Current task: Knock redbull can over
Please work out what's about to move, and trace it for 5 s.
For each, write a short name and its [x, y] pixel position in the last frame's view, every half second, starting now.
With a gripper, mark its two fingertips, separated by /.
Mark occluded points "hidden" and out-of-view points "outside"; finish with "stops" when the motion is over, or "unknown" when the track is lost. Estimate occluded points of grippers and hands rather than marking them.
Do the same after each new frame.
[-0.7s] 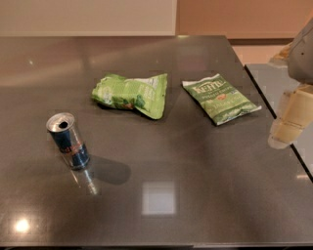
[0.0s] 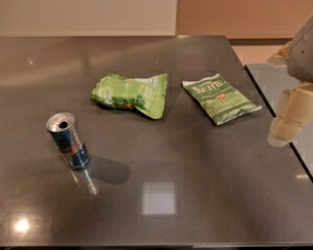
robot gripper with beige fingers: [273, 143]/[268, 62] [244, 141]/[238, 64] [214, 140]/[208, 66] [185, 140]/[180, 68] [156, 138]/[154, 68] [130, 143]/[130, 71] [106, 152]/[107, 79] [86, 159]/[89, 85] [73, 164]/[77, 90] [62, 162]/[67, 100] [52, 149]/[55, 121]

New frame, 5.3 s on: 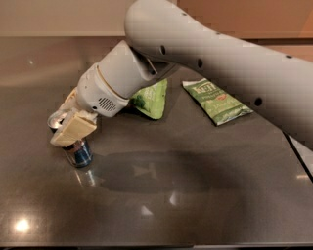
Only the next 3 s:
blue and silver Red Bull can: [70, 139] [89, 132] [112, 131] [120, 135] [127, 139] [124, 143] [120, 148]
robot gripper with beige fingers: [53, 143]/[56, 117] [73, 135]/[74, 113] [98, 136]/[97, 116] [107, 144]/[103, 123] [116, 151]/[109, 130] [121, 162]/[105, 129] [134, 183]/[98, 122]

